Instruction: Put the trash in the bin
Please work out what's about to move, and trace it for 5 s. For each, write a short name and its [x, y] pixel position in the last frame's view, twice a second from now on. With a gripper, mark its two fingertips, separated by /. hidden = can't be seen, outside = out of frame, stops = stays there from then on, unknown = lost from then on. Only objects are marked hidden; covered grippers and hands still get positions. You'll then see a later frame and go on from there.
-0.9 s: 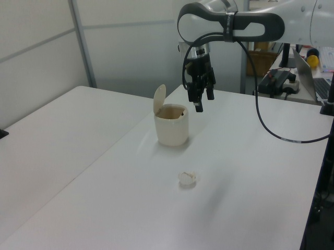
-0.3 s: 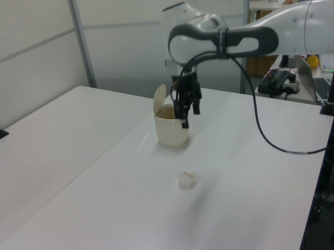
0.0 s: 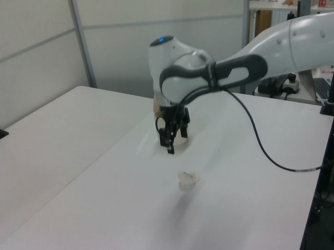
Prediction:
crumpled white paper: [187, 178] [187, 178] [187, 178] [188, 178] [179, 158] [177, 123] [174, 107] [172, 109] hidden hidden hidden
gripper: [185, 137]/[172, 152] [186, 155]/[175, 172] [193, 163]/[184, 182] [194, 172]/[188, 186] [184, 162]/[181, 167] [175, 113]/[171, 116] [176, 106]/[171, 108] [174, 110]/[168, 111] [178, 103]/[162, 107] [194, 101]/[177, 111] [208, 92]/[195, 103]

